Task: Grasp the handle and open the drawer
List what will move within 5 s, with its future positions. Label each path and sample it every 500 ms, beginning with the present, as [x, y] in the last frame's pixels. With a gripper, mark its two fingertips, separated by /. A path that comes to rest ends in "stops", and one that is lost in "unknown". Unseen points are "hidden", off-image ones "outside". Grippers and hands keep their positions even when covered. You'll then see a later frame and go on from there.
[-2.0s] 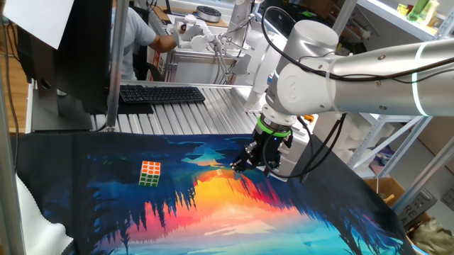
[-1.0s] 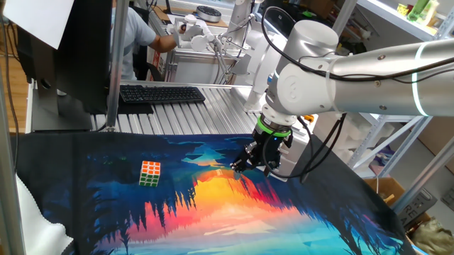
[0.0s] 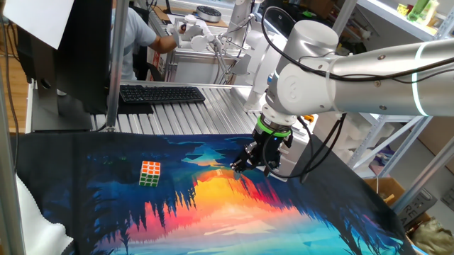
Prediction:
gripper: [235, 178]/[263, 175] [235, 178]/[263, 176] [242, 179]/[254, 181] [249, 175]/[249, 176] [250, 166]/[250, 166] [253, 159]/[253, 159] [256, 152]/[256, 152] [262, 150]/[262, 150] [267, 153]/[267, 153] stops

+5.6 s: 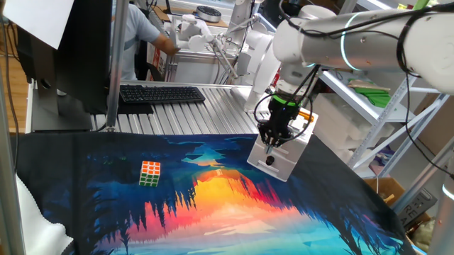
gripper: [267, 153]/[267, 153] [267, 154]/[267, 154] [267, 154]/[267, 154] [266, 153]/[266, 153] [264, 152]/[264, 152] [264, 145]/[264, 145] [265, 145]/[265, 145] [264, 144]/[264, 144] [265, 144]/[265, 144] [265, 145]/[265, 145] [273, 141]/[273, 141]

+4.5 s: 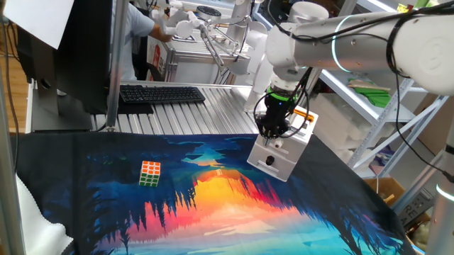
gripper: [266, 144]/[266, 144] [274, 141]/[274, 141] [277, 141]/[279, 142] [278, 138]/[283, 140] [278, 140]/[283, 142] [277, 141]/[282, 143] [275, 141]/[280, 144] stops

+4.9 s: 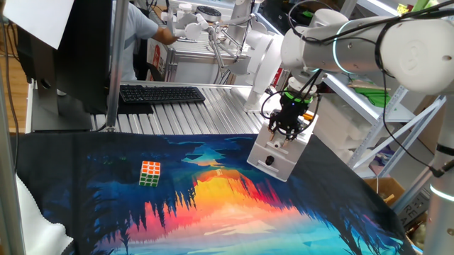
gripper: [272, 140]/[282, 145] [272, 141]/[282, 146] [272, 142]/[281, 147] [272, 143]/[282, 148] [274, 144]/[279, 147] [274, 145]/[279, 147] [273, 145]/[279, 147] [273, 146]/[279, 149] [273, 148]/[278, 151] stops

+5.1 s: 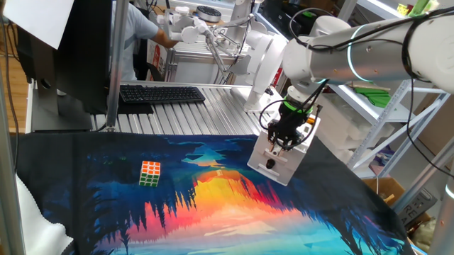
gripper: [272, 152]/[278, 155] [271, 153]/[277, 157] [270, 155]/[276, 158] [269, 157]/[274, 160] [268, 159]/[273, 163] [268, 161]/[274, 165] [269, 163]/[275, 166] [269, 162]/[275, 166] [265, 159]/[279, 168] stops

